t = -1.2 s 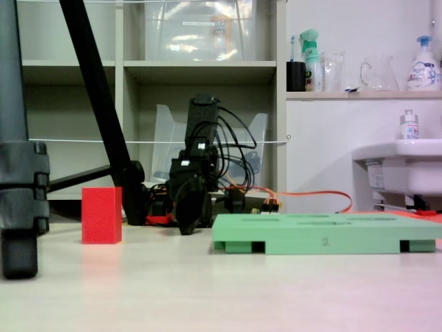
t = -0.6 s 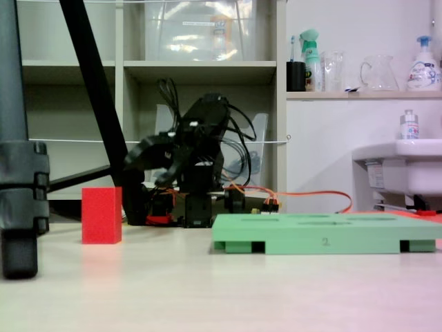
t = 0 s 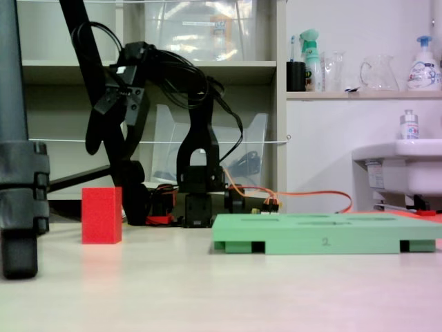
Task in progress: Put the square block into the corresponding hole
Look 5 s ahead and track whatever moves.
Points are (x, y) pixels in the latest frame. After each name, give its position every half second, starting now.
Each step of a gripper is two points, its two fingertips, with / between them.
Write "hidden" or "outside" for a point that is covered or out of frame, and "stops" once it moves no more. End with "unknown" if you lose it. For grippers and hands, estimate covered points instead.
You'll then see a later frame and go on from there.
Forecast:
red rectangular block: (102, 215) (102, 215) (102, 215) (114, 209) (198, 174) (247, 176) (261, 192) (261, 205) (258, 214) stops
gripper: (93, 157)/(114, 159) (84, 178)/(121, 180) (79, 205)/(121, 206) (97, 216)/(126, 216) (179, 156)/(206, 155) (233, 181)/(261, 180) (245, 197)/(273, 195) (240, 216)/(279, 215) (222, 129)/(263, 128) (193, 118)/(223, 131) (188, 163)/(197, 188)

